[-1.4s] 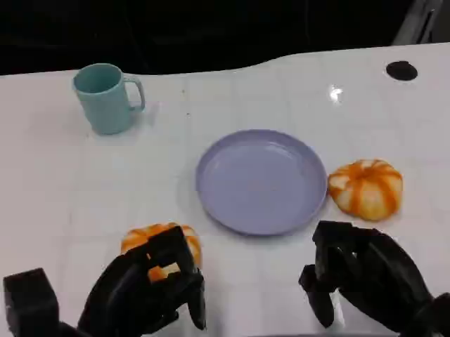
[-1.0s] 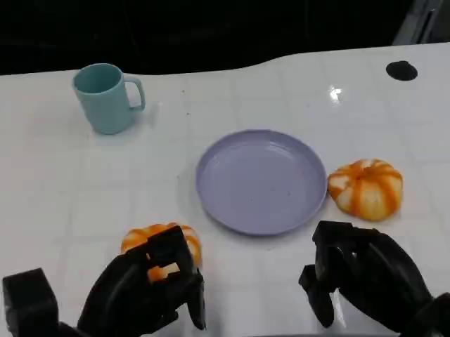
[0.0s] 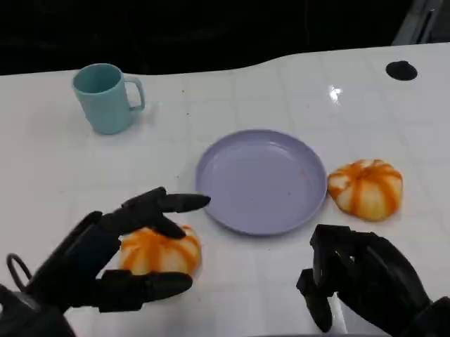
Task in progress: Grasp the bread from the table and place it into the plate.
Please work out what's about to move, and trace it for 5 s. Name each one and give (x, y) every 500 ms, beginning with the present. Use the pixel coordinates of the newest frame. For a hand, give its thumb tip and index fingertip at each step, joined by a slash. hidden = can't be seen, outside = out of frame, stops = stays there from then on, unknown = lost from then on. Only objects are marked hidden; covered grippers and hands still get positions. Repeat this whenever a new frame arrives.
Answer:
orange striped bread roll: (161, 258) (161, 258) (161, 258) (161, 258) (164, 254) (163, 236) (172, 200) (204, 167) (234, 161) (246, 176) (253, 186)
left robot hand: (190, 282)/(208, 200) (177, 287)/(197, 209) (164, 292)/(185, 217) (154, 293)/(177, 229) (161, 283)/(174, 235) (161, 267)/(170, 222) (167, 234)/(176, 187) (198, 201)/(207, 153) (226, 190)/(238, 142) (228, 198)/(254, 140) (231, 201)/(264, 136)

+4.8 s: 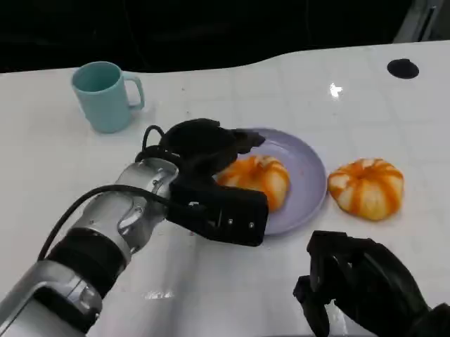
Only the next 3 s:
left robot hand: (230, 202)/(263, 139) (232, 199)/(264, 131) (233, 213)/(243, 175) (214, 241)/(219, 262) (206, 262)/(208, 312) (205, 273)/(206, 325) (205, 282)/(205, 336)

